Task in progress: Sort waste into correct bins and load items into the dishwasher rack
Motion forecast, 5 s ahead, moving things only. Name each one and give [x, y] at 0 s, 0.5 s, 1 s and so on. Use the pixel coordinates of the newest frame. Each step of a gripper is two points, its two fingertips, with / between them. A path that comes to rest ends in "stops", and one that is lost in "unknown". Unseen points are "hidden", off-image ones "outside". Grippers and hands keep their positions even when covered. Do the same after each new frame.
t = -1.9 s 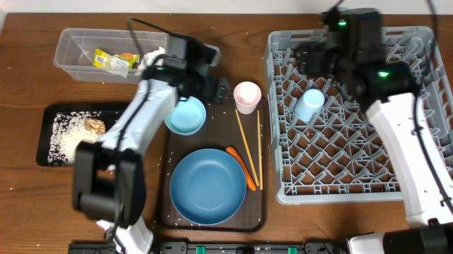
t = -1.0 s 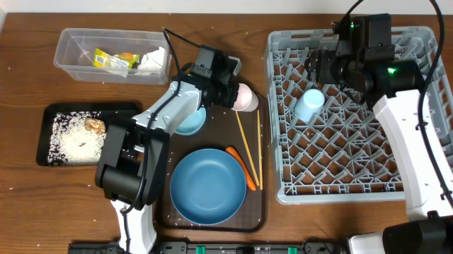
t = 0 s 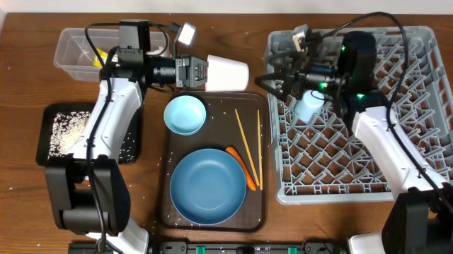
pink cup: [227, 74] [230, 74] [231, 75] [236, 75] [249, 73] [261, 71] [282, 73] [298, 63] [295, 72] [292, 82] [292, 86]
left gripper: [224, 71]/[224, 75] [226, 72]/[226, 76] [228, 72]/[228, 77] [227, 72]/[227, 76] [223, 70]/[223, 73] [219, 67]/[219, 71] [216, 66]/[216, 69] [207, 74]/[207, 77] [203, 78]/[203, 82] [202, 80]/[202, 84] [201, 83]/[201, 87]
right gripper: [266, 59]/[256, 81] [252, 65]/[245, 88] [248, 66]/[240, 89] [251, 67]/[242, 88] [263, 66]/[253, 85] [275, 66]/[265, 82] [290, 63]/[282, 78] [302, 56]/[295, 70] [297, 63]/[292, 79] [290, 69]/[287, 87] [284, 50]/[283, 67]

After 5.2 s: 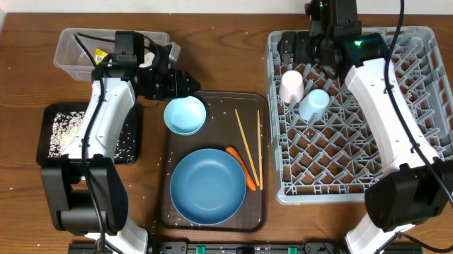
small light blue bowl: [185, 115] [185, 115] [185, 115] [185, 119] [185, 123] [204, 106] [236, 76] hidden hidden hidden hidden
left gripper: [200, 85]/[200, 89] [182, 94]/[181, 99] [152, 93]/[152, 101] stops
right gripper: [282, 40]/[282, 56] [256, 59]/[256, 75] [208, 86]/[212, 102] [203, 98]/[207, 110] [197, 109]/[202, 119] [215, 97]/[220, 106] [250, 70]/[254, 80] [316, 40]/[321, 48] [382, 20]/[388, 25] [399, 21]/[405, 27] [401, 25]/[407, 31]

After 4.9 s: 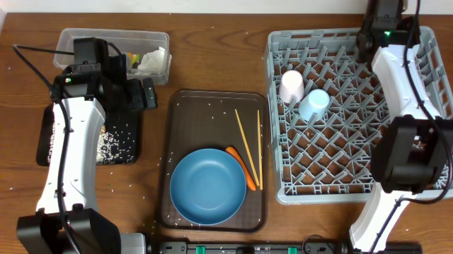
small light blue bowl: hidden [391, 42] [360, 52] stops
large blue plate: [208, 186] [208, 186] [208, 186] [208, 186] [208, 186] [208, 186] [215, 182] [216, 179] [216, 179] [210, 196] [210, 205]
carrot: [241, 168] [241, 168] [241, 168] [241, 168] [242, 168] [243, 168] [249, 163] [250, 161] [251, 162] [242, 167] [241, 167]
right gripper: [403, 25]/[409, 31] [391, 24]/[396, 32] [352, 23]/[364, 37] [298, 58]/[308, 72] [251, 99]/[260, 109] [226, 159]/[233, 154] [230, 151]/[237, 146] [228, 124]/[240, 129] [222, 151]/[236, 149] [222, 179]/[230, 174] [226, 177]/[232, 172]

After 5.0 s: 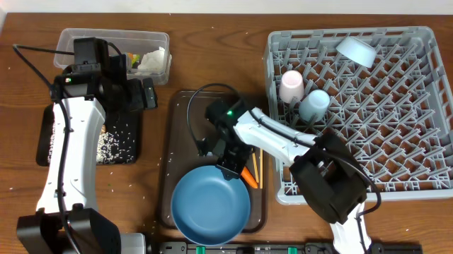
large blue plate: [210, 205] [223, 129] [300, 55] [388, 47] [410, 75] [423, 99] [423, 95] [422, 96] [418, 101] [419, 88] [429, 80]
right gripper: [226, 177]/[232, 172] [247, 112]/[254, 107] [324, 57]/[330, 54] [393, 35]/[400, 33] [412, 52]/[419, 50] [424, 73]/[431, 72] [425, 68]/[432, 67] [425, 69]/[432, 67] [423, 73]/[430, 72] [423, 60]/[430, 59] [433, 49]/[440, 49]

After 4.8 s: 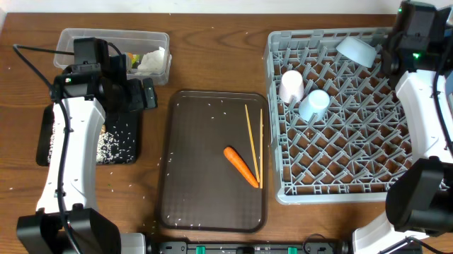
large blue plate: [430, 78] [427, 85] [425, 85] [422, 77] [412, 75] [378, 94] [375, 101] stops
left gripper: [154, 95]/[154, 102] [154, 95]/[154, 102] [154, 95]/[154, 102] [154, 95]/[154, 102] [154, 95]/[154, 102] [154, 95]/[154, 102] [154, 95]/[154, 102] [154, 95]/[154, 102] [155, 94]/[155, 102] [174, 99]/[172, 110] [218, 130]/[200, 135]
right gripper: [433, 46]/[440, 46] [432, 53]/[439, 53] [430, 53]/[437, 53] [425, 44]/[432, 45] [412, 40]/[419, 41] [382, 43]/[394, 46] [385, 16]/[412, 20] [310, 41]/[334, 40] [240, 107]/[254, 121] [288, 89]/[295, 105] [327, 71]/[328, 91]

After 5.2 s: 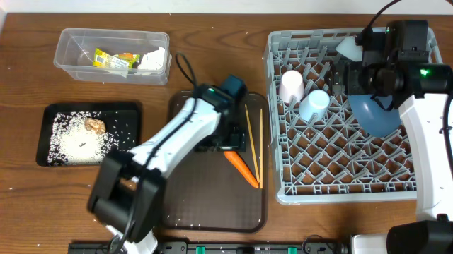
carrot: [241, 167] [236, 167] [231, 167] [189, 140] [139, 120] [124, 124] [119, 126] stops
left gripper: [239, 147]/[211, 148] [237, 150]/[215, 151] [235, 152]/[219, 154] [194, 128]/[181, 132] [140, 107]/[129, 114] [124, 108]/[112, 115] [117, 108]/[106, 116] stops
right gripper: [331, 71]/[331, 92] [331, 72]/[331, 93] [331, 74]/[331, 95] [331, 75]/[331, 96] [307, 80]/[310, 100] [247, 92]/[256, 109] [228, 113]/[245, 119] [235, 136]/[259, 128] [239, 143]/[260, 135] [240, 145]/[257, 138] [239, 147]/[250, 143]

